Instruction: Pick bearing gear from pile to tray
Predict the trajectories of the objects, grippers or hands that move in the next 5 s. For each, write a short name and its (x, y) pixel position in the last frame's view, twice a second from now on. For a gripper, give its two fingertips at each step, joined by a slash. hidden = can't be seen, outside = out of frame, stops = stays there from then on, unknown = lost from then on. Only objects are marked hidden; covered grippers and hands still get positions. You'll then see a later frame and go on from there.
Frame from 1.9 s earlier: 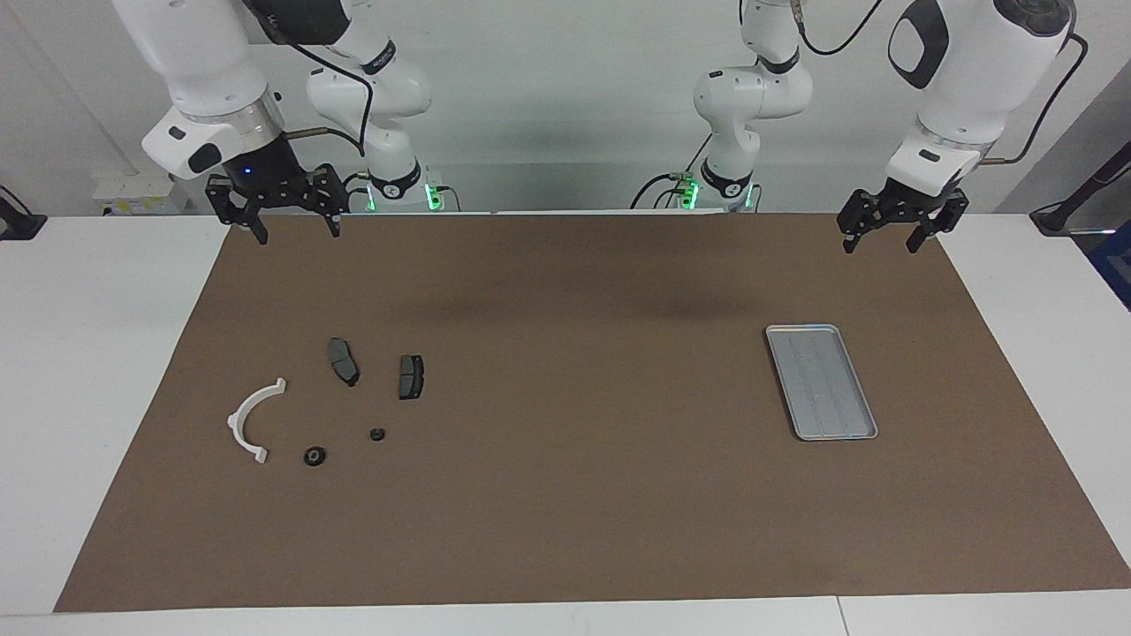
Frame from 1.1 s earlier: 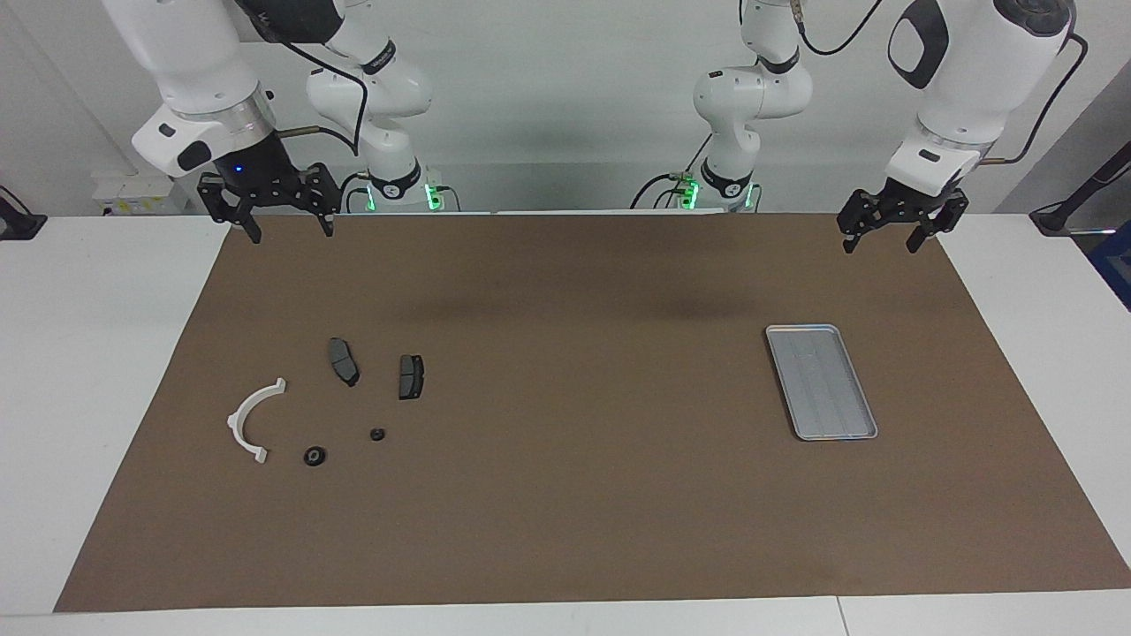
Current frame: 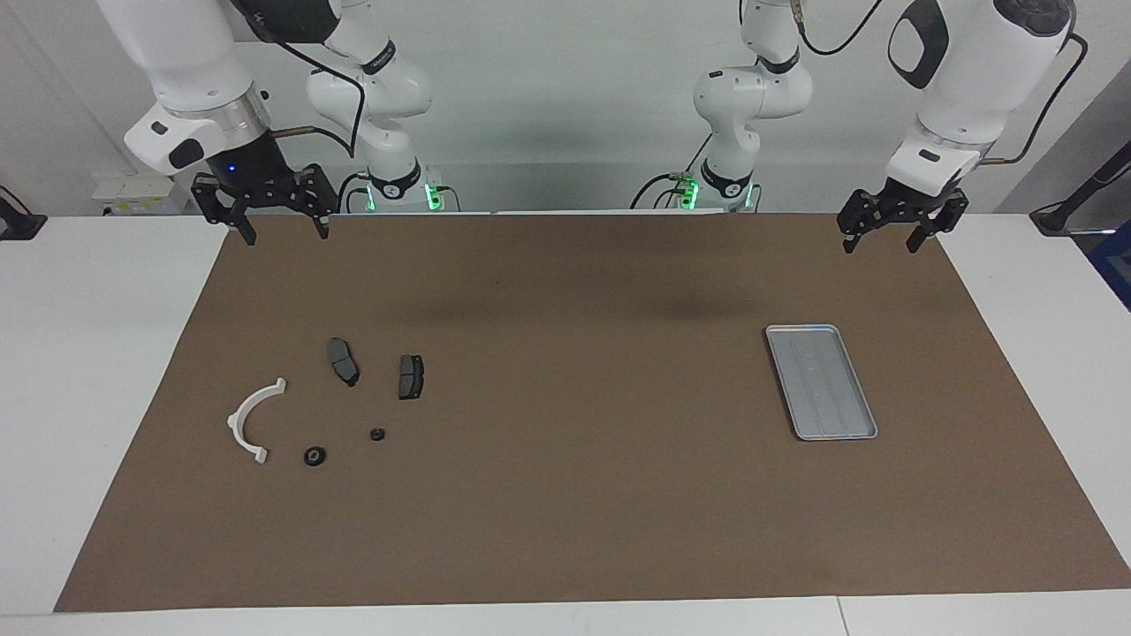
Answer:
robot's right gripper: (255, 239)/(322, 234) (246, 240)/(313, 235) (241, 237)/(309, 233) (247, 237)/(314, 232) (239, 235)/(307, 230) (233, 247)/(304, 243) (229, 268)/(302, 263) (247, 272)/(319, 265) (262, 270)/(333, 262) (252, 267)/(322, 259) (214, 255)/(284, 248)

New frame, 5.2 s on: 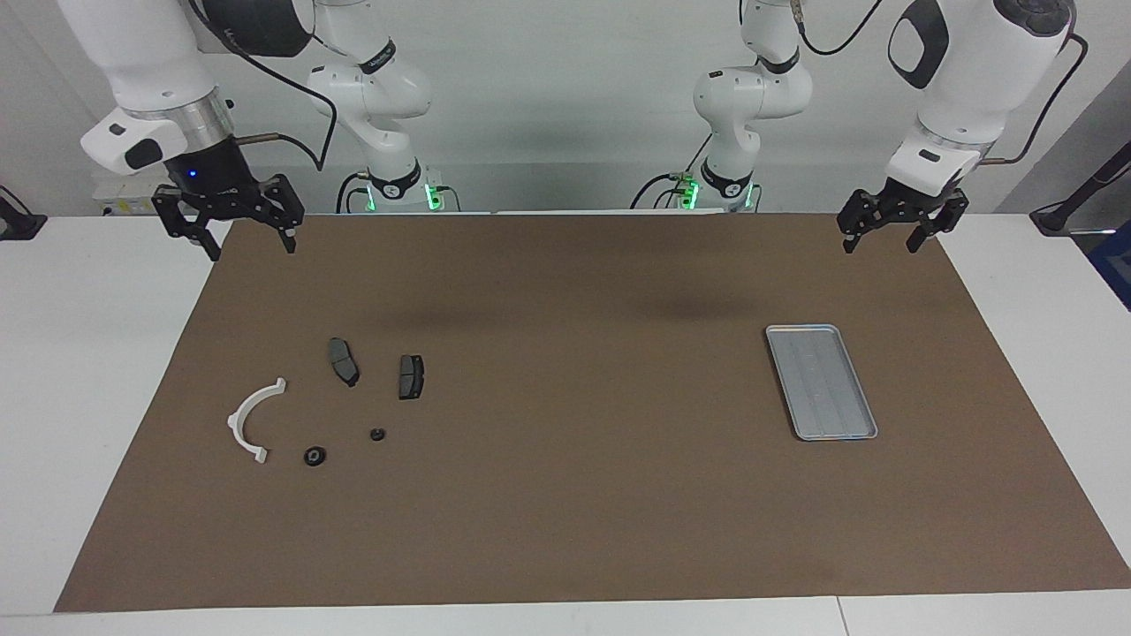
robot's right gripper: (219, 255)/(289, 249) (229, 263)/(301, 256) (236, 275)/(309, 267) (230, 275)/(303, 268) (235, 277)/(307, 271) (269, 272)/(335, 265) (269, 278)/(333, 272) (279, 299)/(340, 293) (276, 348)/(334, 344) (283, 388)/(338, 388) (293, 409)/(341, 413)

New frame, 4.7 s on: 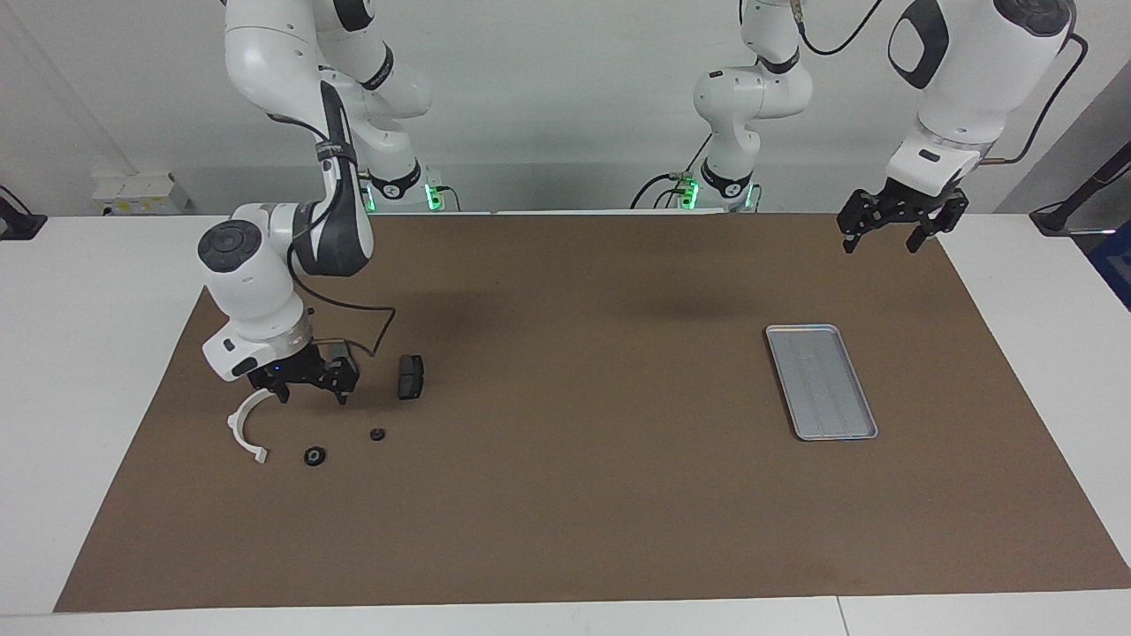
larger black bearing gear: (315, 456) (315, 456) (315, 456) (315, 456) (315, 456) (312, 456) (311, 456) (308, 449) (316, 416) (368, 356) (481, 303)
robot's right gripper: (288, 399)/(342, 401) (294, 417)/(341, 423) (292, 436)/(342, 442) (286, 443)/(334, 454) (290, 443)/(332, 456) (301, 449)/(326, 456) (305, 451)/(322, 456) (302, 443)/(320, 448) (305, 412)/(325, 417) (356, 348)/(376, 353) (483, 291)/(501, 298)

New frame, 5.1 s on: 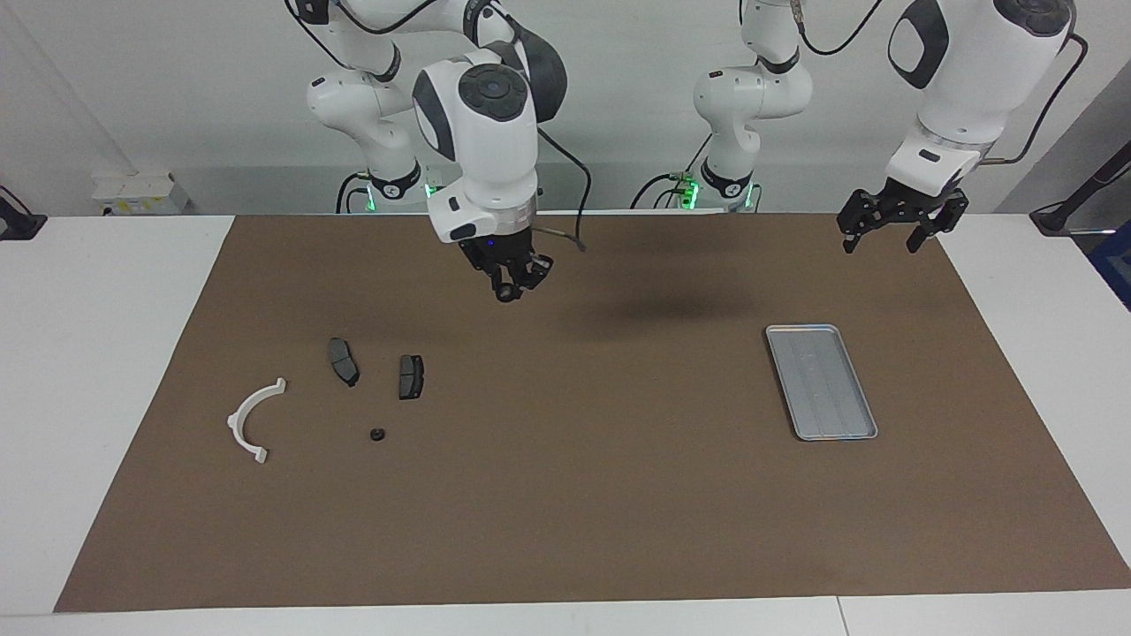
larger black bearing gear: (505, 293) (564, 306) (579, 338) (587, 355) (587, 364) stops
robot's left gripper: (852, 248)/(911, 246) (853, 249)/(912, 247) (872, 255)/(883, 253) (872, 260)/(901, 256) (882, 260)/(890, 259) (885, 263)/(894, 261) (875, 263)/(914, 258) (893, 256)/(947, 246) (848, 240)/(900, 232) (745, 273)/(795, 265) (658, 326)/(706, 315)
robot's right gripper: (501, 286)/(520, 293) (557, 300)/(575, 305) (572, 335)/(588, 340) (580, 354)/(596, 358) (580, 363)/(597, 367) (580, 365)/(596, 369) (571, 362)/(601, 371) (533, 371)/(579, 389) (419, 388)/(473, 399) (350, 411)/(404, 418) (347, 432)/(393, 441)

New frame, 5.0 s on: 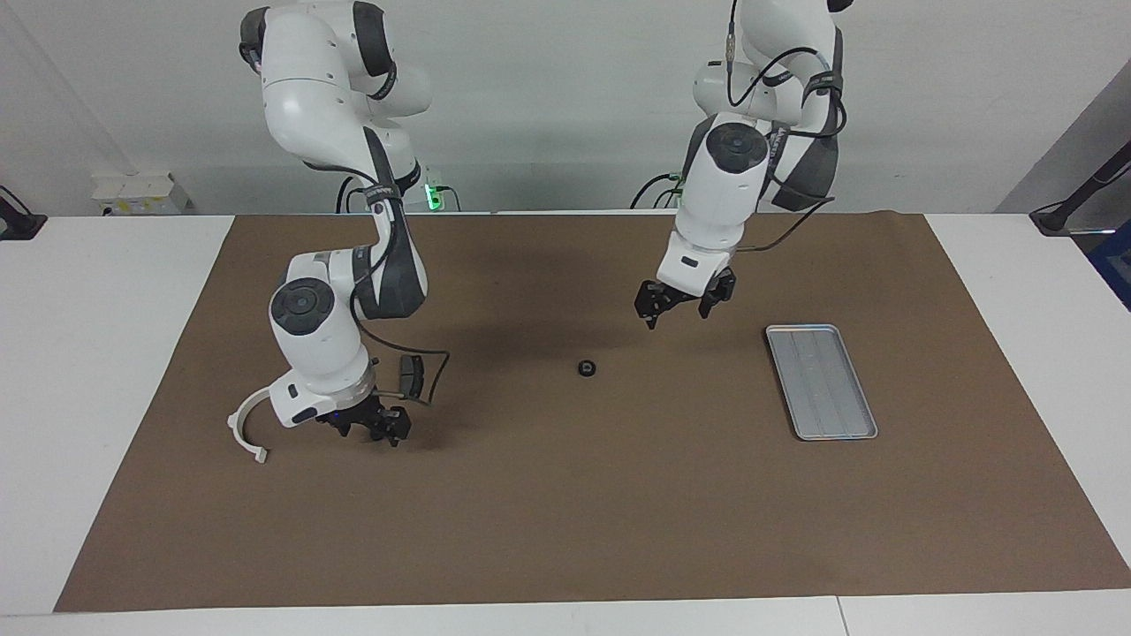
larger black bearing gear: (587, 367) (587, 367) (587, 367) (587, 367) (587, 367) (587, 367) (587, 367) (587, 367) (587, 367) (587, 367) (693, 347)
smaller black bearing gear: (376, 433) (376, 433) (376, 433) (376, 433) (376, 436) (375, 435) (360, 427) (354, 416) (349, 404) (348, 396) (355, 384)
robot's left gripper: (653, 327)/(701, 316) (588, 367)/(633, 356) (568, 363)/(612, 354) (560, 359)/(606, 352) (562, 362)/(606, 358) (565, 364)/(608, 360) (563, 365)/(608, 361) (564, 369)/(605, 365) (570, 371)/(606, 368) (580, 374)/(597, 373) (632, 378)/(651, 374)
robot's right gripper: (347, 432)/(393, 442) (361, 437)/(401, 446) (361, 437)/(397, 444) (364, 437)/(392, 443) (372, 440)/(385, 442) (369, 441)/(381, 443) (354, 431)/(367, 432) (348, 418)/(361, 420) (343, 407)/(356, 409) (341, 398)/(355, 400) (340, 388)/(354, 390)

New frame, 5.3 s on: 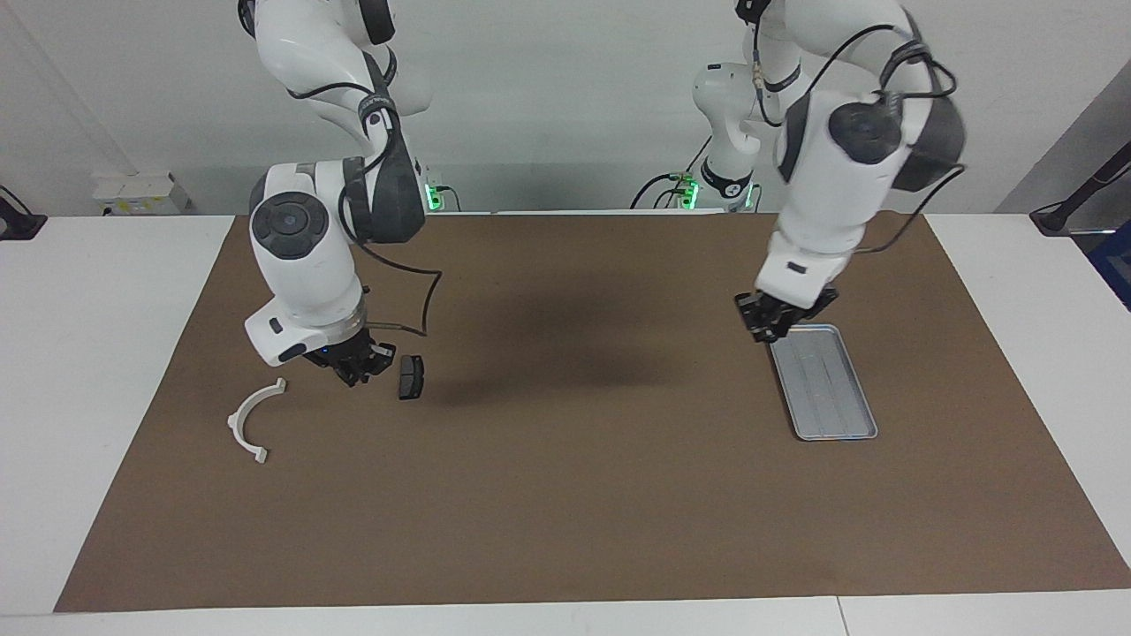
larger black bearing gear: (763, 334) (869, 320) (897, 330) (838, 342) (822, 346) (813, 349) stops
smaller black bearing gear: (359, 376) (429, 345) (496, 322) (578, 320) (598, 346) (603, 362) (595, 369) stops
robot's left gripper: (761, 337)/(781, 333) (938, 302)/(959, 300) (871, 344)/(890, 343) (831, 349)/(848, 349) (819, 350)/(836, 350) (806, 355)/(823, 355) (802, 355)/(819, 355) (800, 355)/(816, 354) (800, 356)/(816, 355) (792, 355)/(826, 353) (782, 354)/(827, 351)
robot's right gripper: (349, 375)/(363, 377) (430, 339)/(444, 343) (517, 308)/(530, 313) (573, 319)/(585, 324) (594, 347)/(605, 352) (592, 363)/(603, 368) (587, 371)/(597, 375) (584, 373)/(595, 378) (578, 370)/(600, 380) (563, 366)/(606, 385) (528, 366)/(575, 385)

